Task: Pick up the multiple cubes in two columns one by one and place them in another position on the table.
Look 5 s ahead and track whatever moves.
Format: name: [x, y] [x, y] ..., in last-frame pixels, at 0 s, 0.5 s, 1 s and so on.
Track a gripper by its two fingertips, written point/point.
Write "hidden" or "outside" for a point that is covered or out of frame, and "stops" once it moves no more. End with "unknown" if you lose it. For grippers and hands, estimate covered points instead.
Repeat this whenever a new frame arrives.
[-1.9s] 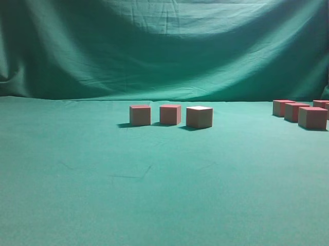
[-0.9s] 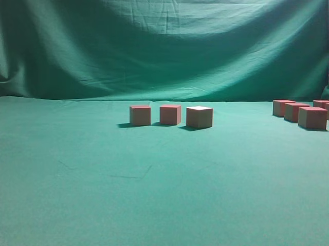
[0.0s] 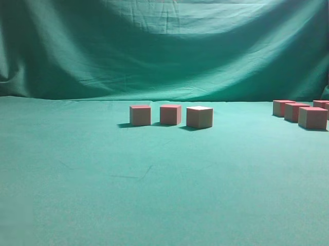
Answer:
pink cube: hidden hidden [113, 98] [114, 109] [117, 121] stops
black gripper: outside outside [99, 100]/[127, 97] [101, 111]/[127, 109] [104, 122]/[130, 120] [105, 121]/[131, 119] [104, 121]/[130, 119] [102, 122]/[130, 119] [98, 122]/[135, 119] outside outside

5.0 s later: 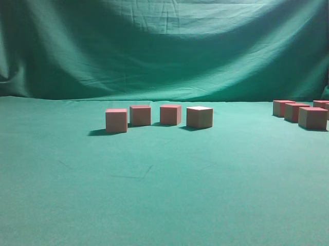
pink cube: [313, 118] [313, 118] [313, 118] [313, 118] [313, 118] [311, 97] [229, 56] [150, 55] [132, 96] [132, 118] [131, 122]
black gripper: outside outside outside [295, 116]/[328, 115] [296, 123]/[328, 122] [295, 105]/[326, 103] [211, 66]/[245, 63] [131, 67]/[163, 62] [118, 109]/[145, 102] [119, 131]/[144, 124] [118, 136]/[144, 129]

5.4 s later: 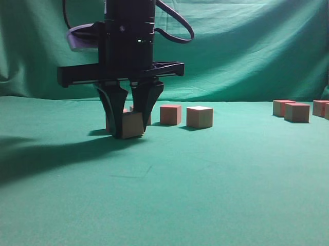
black gripper: [117, 138]/[143, 132] [114, 139]/[147, 131] [104, 141]/[155, 128] outside outside outside outside outside outside outside outside

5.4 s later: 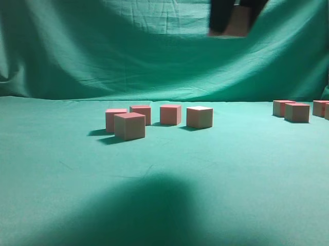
pink cube: [230, 22] [177, 59] [160, 99] [154, 124] [153, 127] [155, 126] [157, 127] [160, 130] stops
black gripper: [216, 32]/[246, 29] [168, 71]/[192, 66] [154, 111]/[173, 102] [149, 137]/[166, 126] [147, 140]/[165, 129] [150, 138]/[167, 128] [151, 141]/[171, 129] [153, 148]/[179, 130] [150, 96]/[181, 84] outside outside

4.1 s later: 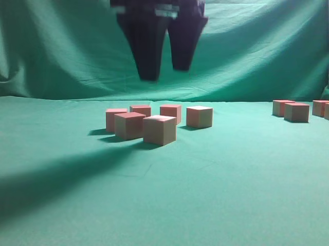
pink cube: [297, 112] [297, 112] [297, 112] [297, 112] [297, 112] [297, 112] [297, 112] [273, 74] [246, 32] [219, 51] [201, 85]
black gripper: [150, 80]/[181, 70] outside outside outside [290, 85]/[328, 83] [273, 109]/[314, 107] [285, 117]/[308, 115] [260, 80]/[286, 78] [233, 40]/[261, 38] [204, 59]/[236, 56] [187, 94]/[218, 90]

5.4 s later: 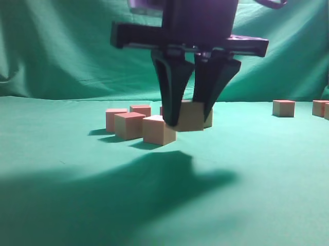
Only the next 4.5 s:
pink cube: [186, 116] [190, 130] [193, 133] [195, 136] stops
black gripper: [172, 126]/[203, 120] [176, 140]/[206, 135] [179, 143]/[209, 138] [181, 146]/[211, 141] [167, 149]/[216, 142] outside outside outside outside [318, 116]/[328, 115]

